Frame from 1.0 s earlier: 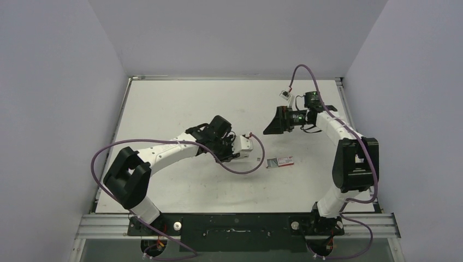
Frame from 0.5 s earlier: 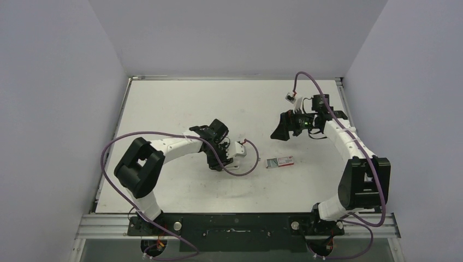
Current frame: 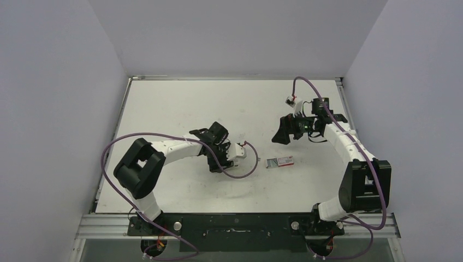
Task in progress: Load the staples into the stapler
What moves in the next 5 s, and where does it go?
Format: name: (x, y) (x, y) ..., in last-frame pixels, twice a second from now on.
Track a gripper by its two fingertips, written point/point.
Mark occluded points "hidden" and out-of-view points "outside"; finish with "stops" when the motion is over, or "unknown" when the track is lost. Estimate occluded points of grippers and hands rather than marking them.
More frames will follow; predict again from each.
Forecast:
robot's left gripper: (220, 162)/(221, 171) (214, 144)/(219, 161) (175, 111)/(195, 125) (149, 113)/(173, 117) (147, 114)/(172, 118) (150, 118)/(174, 122) stops
robot's right gripper: (272, 140)/(283, 133) (277, 136)/(291, 127) (290, 115)/(310, 108) (295, 110)/(317, 103) (294, 112)/(316, 105) (294, 120)/(314, 114) (293, 120)/(313, 113) stops

